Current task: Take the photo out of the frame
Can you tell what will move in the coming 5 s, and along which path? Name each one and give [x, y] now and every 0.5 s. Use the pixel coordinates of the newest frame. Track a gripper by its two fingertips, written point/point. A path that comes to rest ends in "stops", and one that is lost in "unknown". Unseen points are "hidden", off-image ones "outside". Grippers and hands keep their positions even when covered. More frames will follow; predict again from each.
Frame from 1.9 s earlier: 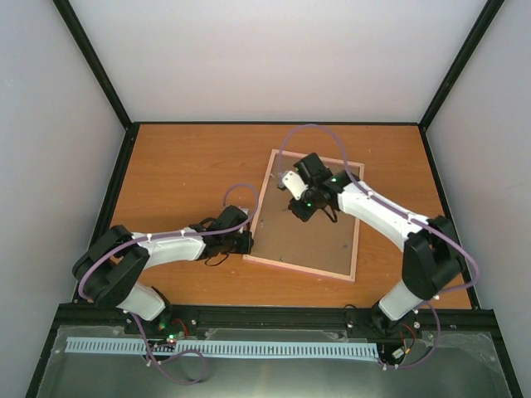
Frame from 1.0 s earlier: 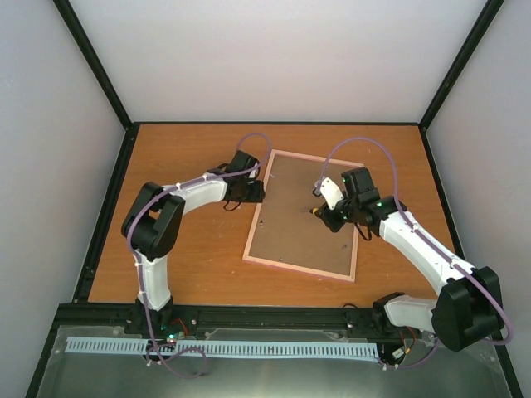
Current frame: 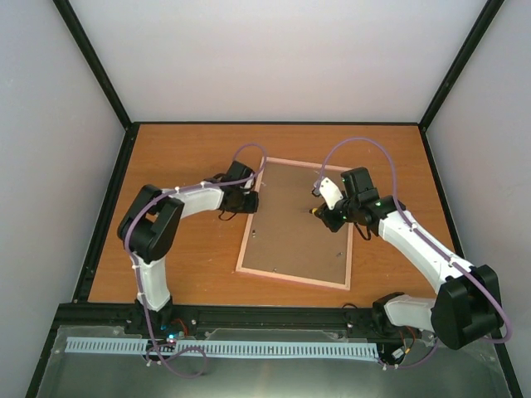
pink picture frame with photo: [301, 219] [292, 232] stops
yellow-handled screwdriver: [316, 211] [312, 213] [291, 205] [269, 198] [265, 197] [265, 193] [273, 191] [275, 192] [273, 190] stops
robot's left gripper: [251, 207]/[255, 207] [241, 221]/[245, 221] stops
robot's right gripper: [317, 213]/[320, 210] [312, 215]/[315, 212] [273, 194]/[275, 191] [264, 199]/[266, 196] [264, 197]/[266, 195] [264, 193]/[266, 191] [272, 192]/[275, 189] [275, 193]/[278, 190] [265, 193]/[268, 191] [265, 192]/[268, 190] [276, 186]/[279, 183]

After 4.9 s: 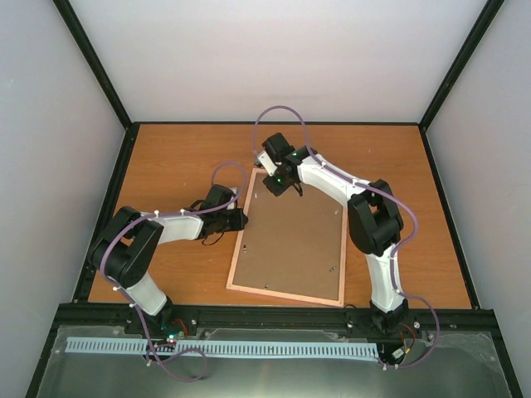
pink picture frame with photo: [294, 232] [291, 234] [290, 234] [290, 234] [290, 234] [292, 221] [300, 192] [304, 182] [297, 183] [288, 187] [287, 187]
yellow-handled screwdriver: [270, 186] [301, 199] [313, 211] [325, 202] [338, 196] [343, 200] [343, 204] stops
robot's left gripper: [243, 221]/[247, 221] [241, 221]/[245, 221] [231, 211]/[243, 212] [250, 253]/[259, 256] [253, 309]/[264, 315] [240, 282]/[257, 282] [235, 217]/[248, 212] [238, 204]/[247, 201] [214, 202]/[224, 199] [222, 214]/[237, 209] [238, 225]/[251, 221]
robot's right gripper: [273, 186]/[276, 184] [300, 197]/[303, 194] [315, 217]/[318, 214] [322, 205]/[326, 202] [338, 193]/[342, 191] [343, 202]/[347, 199] [342, 205]/[346, 203] [341, 208]/[345, 206] stops

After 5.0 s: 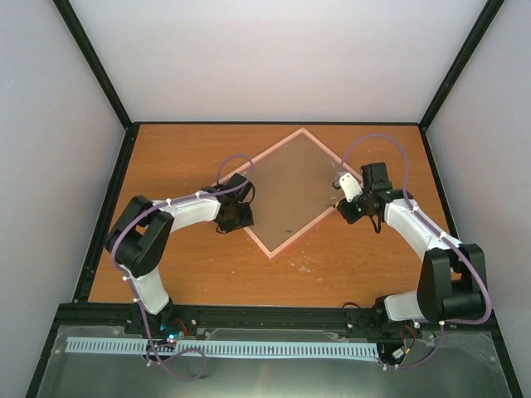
pink picture frame with photo: [287, 187] [297, 204] [303, 224] [313, 226] stops
yellow-handled screwdriver: [340, 206] [339, 207] [334, 209] [324, 200] [292, 189] [275, 194] [268, 201] [267, 200] [266, 198] [272, 199] [297, 206]
robot's left gripper: [238, 226]/[251, 222] [238, 232]/[243, 230] [238, 232]/[242, 232] [240, 224]/[249, 224] [231, 233]/[243, 234] [239, 231]/[250, 231] [243, 231]/[248, 231] stops
robot's right gripper: [339, 208]/[342, 206] [339, 209]/[342, 206] [334, 211]/[337, 209] [327, 201]/[330, 199] [289, 189]/[291, 186] [272, 195]/[275, 193] [268, 203]/[270, 201] [267, 201]/[269, 199] [267, 199]/[270, 197] [269, 197]/[272, 195] [301, 200]/[304, 197]

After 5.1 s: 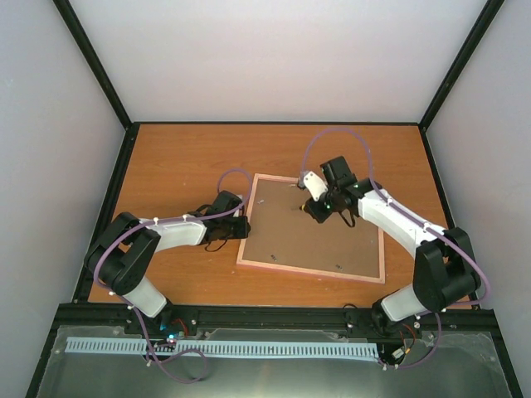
yellow-handled screwdriver: [305, 208] [301, 214] [301, 201] [298, 212] [298, 215] [295, 224] [294, 232] [295, 233] [295, 234] [290, 231] [259, 226]
robot's left gripper: [245, 229]/[249, 229] [242, 209]/[257, 210] [226, 155]/[257, 165] [216, 181]/[246, 185] [231, 173]/[257, 185] [279, 219]/[285, 235] [280, 226]/[286, 241] [286, 232]/[289, 240] [288, 235]/[290, 241] [288, 235]/[289, 239] [251, 222]/[254, 224]
robot's right gripper: [305, 209]/[308, 207] [303, 215]/[305, 212] [304, 204]/[306, 200] [300, 217]/[302, 214] [300, 216]/[302, 212] [296, 224]/[298, 221] [294, 234]/[295, 230] [293, 234]/[294, 231] [292, 236]/[293, 233] [293, 234]/[296, 224] [315, 204]/[323, 194]

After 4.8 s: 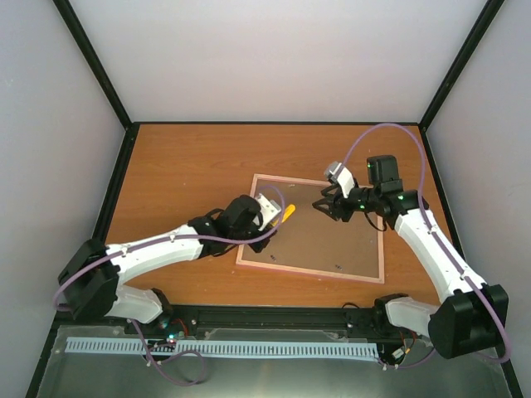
yellow-handled screwdriver: [280, 223] [219, 231] [207, 247] [201, 252] stops
robot's left gripper: [271, 228]/[274, 230] [219, 239]/[222, 238] [205, 255]/[208, 253] [200, 261]/[204, 257] [196, 264]/[205, 257] [198, 227]/[225, 217] [222, 218]/[243, 218] [255, 224]/[271, 236] [267, 238]/[281, 255] [288, 252]/[294, 274] [298, 252]/[299, 272]
robot's right gripper: [314, 205]/[322, 193] [313, 206]/[321, 196] [313, 206]/[321, 196] [313, 207]/[321, 197] [314, 208]/[321, 198] [319, 223]/[323, 214] [347, 271]/[349, 258] [354, 279]/[356, 268] [356, 280]/[357, 272] [355, 275]/[355, 272] [351, 268]/[352, 264]

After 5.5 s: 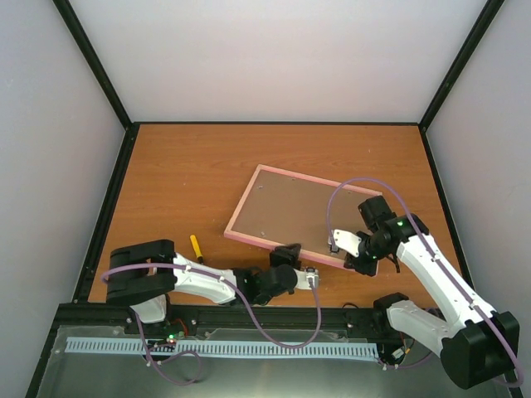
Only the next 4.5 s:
pink picture frame with photo: [309, 216] [310, 211] [314, 201] [308, 198] [311, 184] [303, 154] [293, 180] [282, 206] [278, 221] [277, 225]
robot's left gripper: [299, 245]/[300, 260] [304, 246]/[303, 253] [314, 229]/[313, 236] [314, 210]/[314, 217] [319, 175]/[322, 182] [297, 131]/[304, 135] [245, 154]/[250, 152] [234, 196]/[238, 193] [231, 204]/[235, 200] [213, 217]/[226, 209]
robot's right gripper: [346, 265]/[347, 262] [346, 266]/[347, 263] [347, 236]/[355, 216] [362, 199]/[379, 181] [380, 178]/[402, 163] [389, 164]/[414, 150] [381, 176]/[405, 162] [349, 204]/[366, 192] [330, 214]/[343, 203] [330, 215]/[344, 205]

